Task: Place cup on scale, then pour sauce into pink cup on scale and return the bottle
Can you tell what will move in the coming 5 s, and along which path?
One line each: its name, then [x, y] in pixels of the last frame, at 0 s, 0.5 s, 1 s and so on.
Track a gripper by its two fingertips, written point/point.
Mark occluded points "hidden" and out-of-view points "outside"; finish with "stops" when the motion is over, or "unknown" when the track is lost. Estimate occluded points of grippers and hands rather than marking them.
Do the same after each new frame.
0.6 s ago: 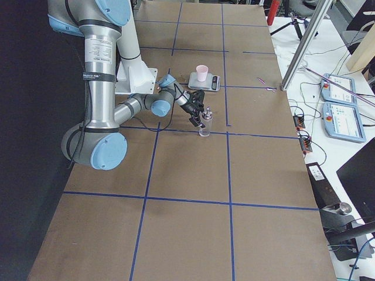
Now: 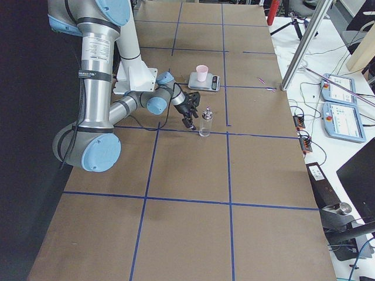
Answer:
robot's right gripper: [196, 118]/[194, 130] [184, 113]/[182, 124] [177, 100]/[172, 110] [188, 90]/[186, 101] [201, 98]/[202, 113] [211, 133]/[215, 152] [215, 169]/[220, 189] [221, 172]/[224, 193] [219, 174]/[222, 194] [216, 176]/[218, 197] [214, 178]/[216, 199]

